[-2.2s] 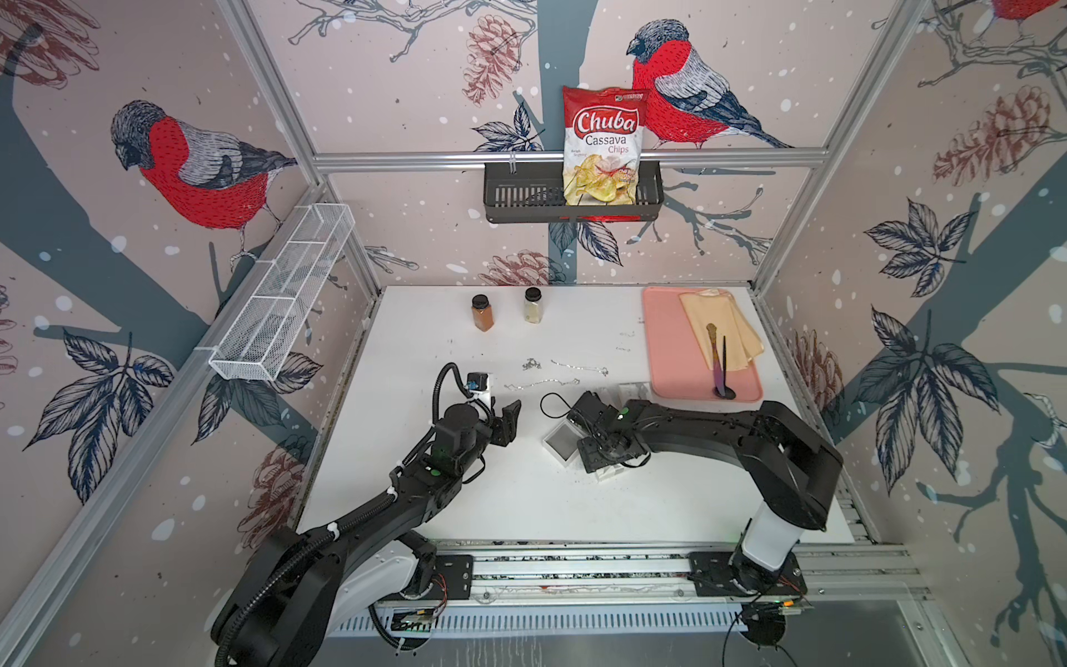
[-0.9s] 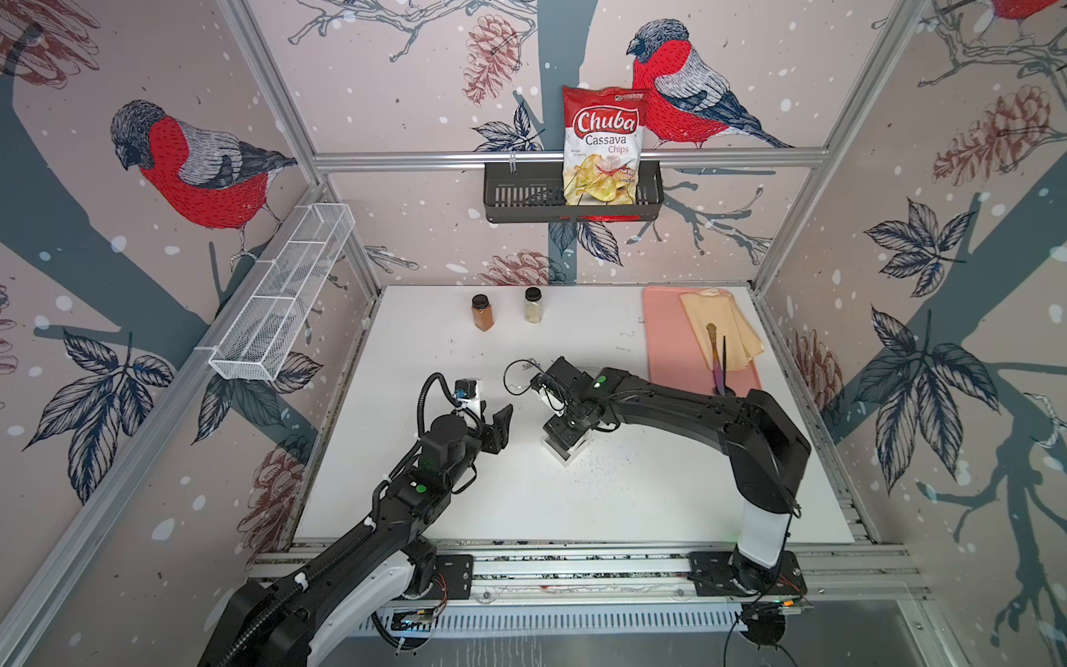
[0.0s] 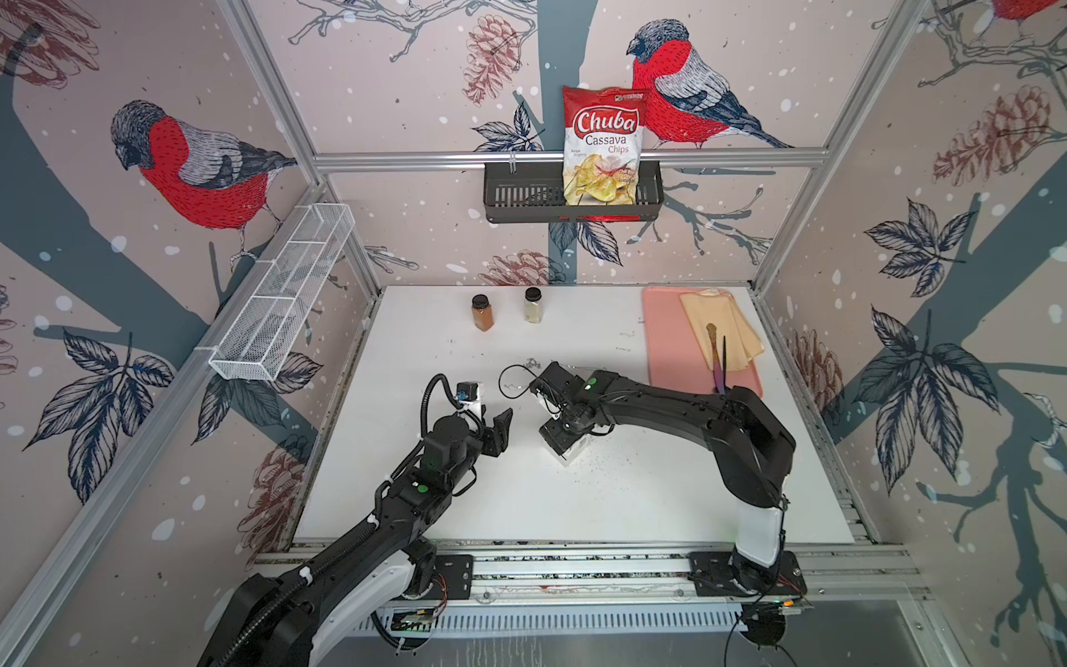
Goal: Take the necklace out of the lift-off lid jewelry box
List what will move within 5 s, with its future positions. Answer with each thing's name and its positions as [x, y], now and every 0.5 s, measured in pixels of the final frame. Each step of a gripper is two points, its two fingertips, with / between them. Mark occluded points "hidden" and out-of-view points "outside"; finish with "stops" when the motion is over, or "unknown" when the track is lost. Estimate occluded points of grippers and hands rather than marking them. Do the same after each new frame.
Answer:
robot's left gripper: [485, 407]/[511, 411] [490, 422]/[512, 426] [501, 430]/[521, 434] [513, 431]/[530, 436] [542, 443]/[553, 450] [546, 445]/[557, 451] [550, 443]/[561, 449] [545, 438]/[557, 445] [540, 464]/[554, 471] [548, 460]/[560, 467] [548, 452]/[560, 459]
robot's right gripper: [550, 444]/[571, 425] [547, 446]/[570, 426] [553, 444]/[576, 424] [566, 425]/[584, 414] [574, 424]/[582, 420] [574, 429]/[582, 425] [571, 435]/[582, 429] [574, 437]/[585, 433] [572, 441]/[588, 437] [571, 445]/[583, 443] [572, 445]/[580, 444]

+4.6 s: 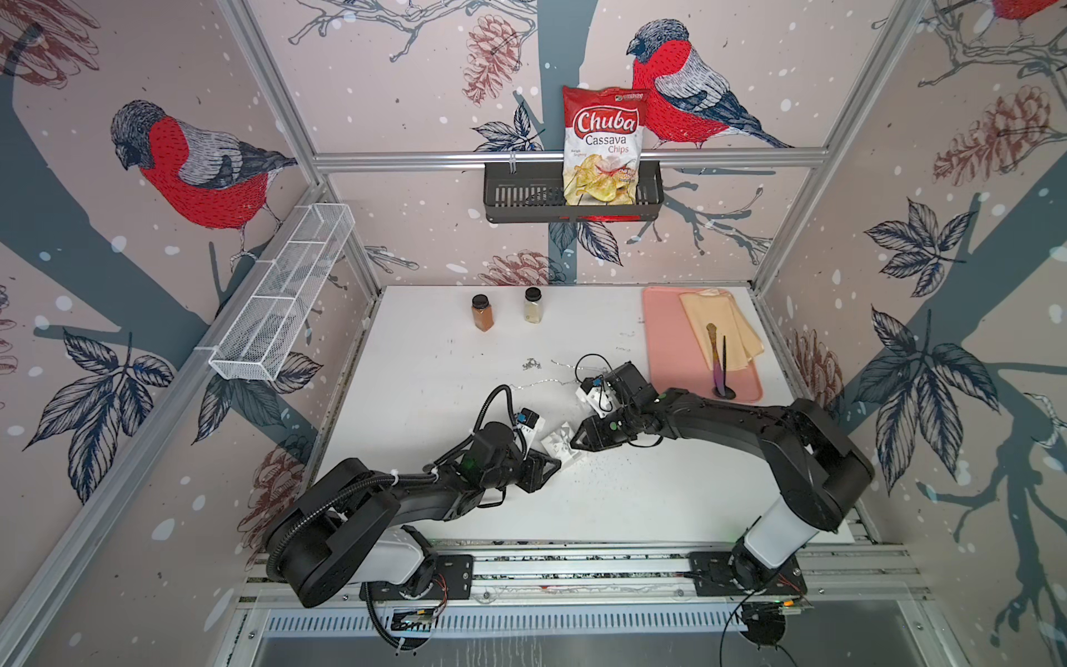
robot's left gripper: [548, 459]/[560, 465] [548, 452]/[560, 458] [546, 449]/[558, 456] [536, 444]/[551, 449] [543, 445]/[557, 450] [545, 445]/[558, 450] [546, 443]/[559, 447] [549, 438]/[561, 443] [540, 429]/[553, 433] [492, 383]/[515, 386] [404, 383]/[440, 375]
robot's right gripper: [571, 446]/[582, 443] [572, 445]/[580, 443] [572, 441]/[581, 439] [574, 434]/[582, 433] [571, 435]/[577, 435] [568, 439]/[580, 439] [569, 441]/[574, 441] [573, 436]/[581, 436] [572, 435]/[577, 434] [585, 394]/[598, 392] [671, 338]/[707, 344]

